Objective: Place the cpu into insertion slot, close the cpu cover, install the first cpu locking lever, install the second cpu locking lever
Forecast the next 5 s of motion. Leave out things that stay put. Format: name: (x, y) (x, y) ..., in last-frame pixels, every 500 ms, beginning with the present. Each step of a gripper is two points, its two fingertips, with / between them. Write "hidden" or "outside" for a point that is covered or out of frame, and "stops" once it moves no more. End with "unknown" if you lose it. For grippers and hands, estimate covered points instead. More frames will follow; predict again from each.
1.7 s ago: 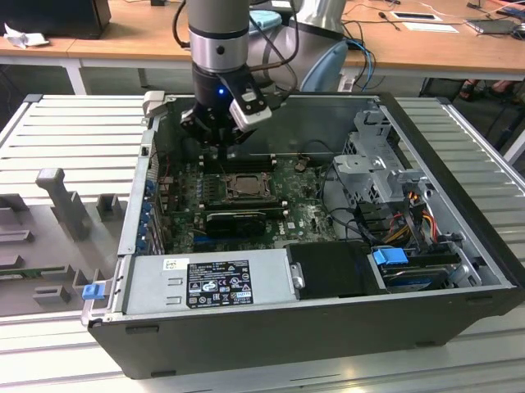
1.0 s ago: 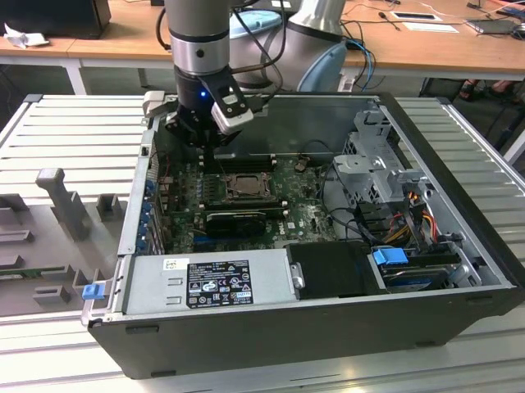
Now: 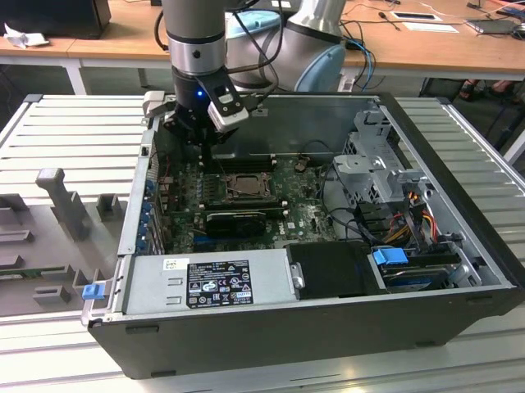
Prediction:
gripper: (211, 162)/(210, 162) (210, 157)/(210, 157) (210, 157)/(210, 157) (211, 157)/(211, 157) (212, 157)/(212, 157) (216, 157)/(215, 157) (220, 157)/(219, 157) (222, 157)/(222, 157) stops

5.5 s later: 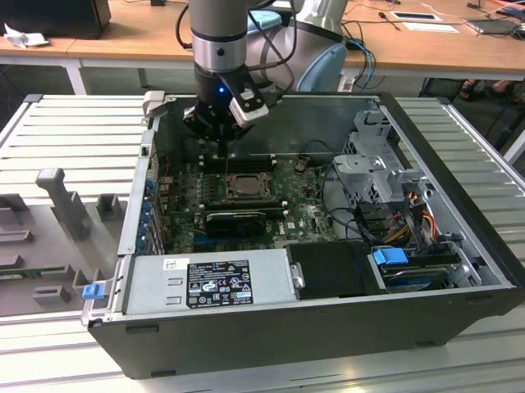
metal CPU locking lever: (227, 163) (240, 166) stops
gripper: (226, 158)/(226, 158) (229, 158)/(228, 158) (231, 159)/(230, 159) (232, 159)/(232, 159) (234, 159)/(234, 159) (236, 157)/(236, 157) (240, 161)/(240, 161) (242, 163)/(242, 163) (247, 165)/(247, 165) stops

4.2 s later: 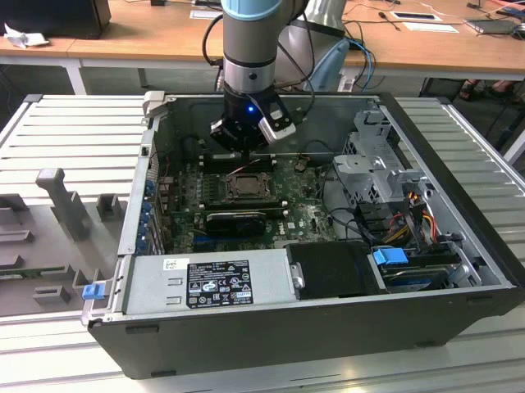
gripper: (248, 166)/(247, 166) (248, 165)/(248, 165) (249, 165)/(248, 165) (251, 166)/(251, 166) (254, 166)/(254, 166) (255, 167)/(255, 167) (256, 168)/(255, 168) (256, 168)/(256, 169) stops

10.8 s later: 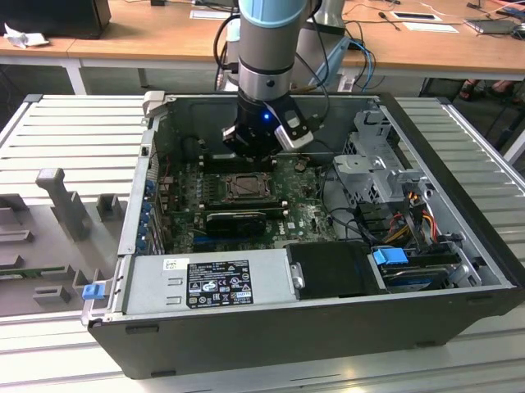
gripper: (259, 172)/(259, 172) (259, 171)/(259, 171) (260, 167)/(259, 167) (260, 169)/(260, 169) (260, 173)/(260, 173) (261, 180)/(261, 180) (261, 187)/(261, 187) (260, 190)/(259, 190) (249, 192)/(249, 192) (241, 194)/(240, 194) (239, 199)/(239, 199)

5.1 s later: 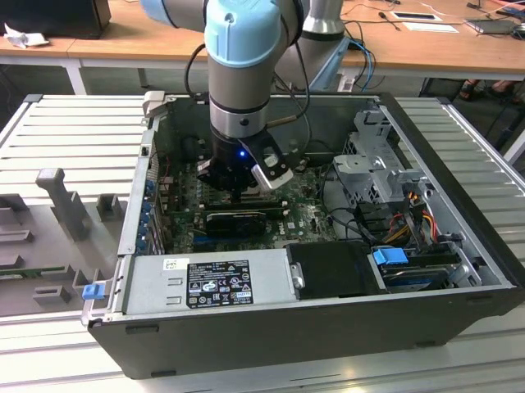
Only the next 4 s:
gripper: (239, 201)/(239, 201) (236, 201)/(236, 201) (231, 203)/(231, 203) (230, 204)/(229, 204) (229, 202)/(229, 202) (229, 202)/(229, 202) (229, 201)/(229, 201) (228, 202)/(228, 202) (228, 197)/(228, 197)

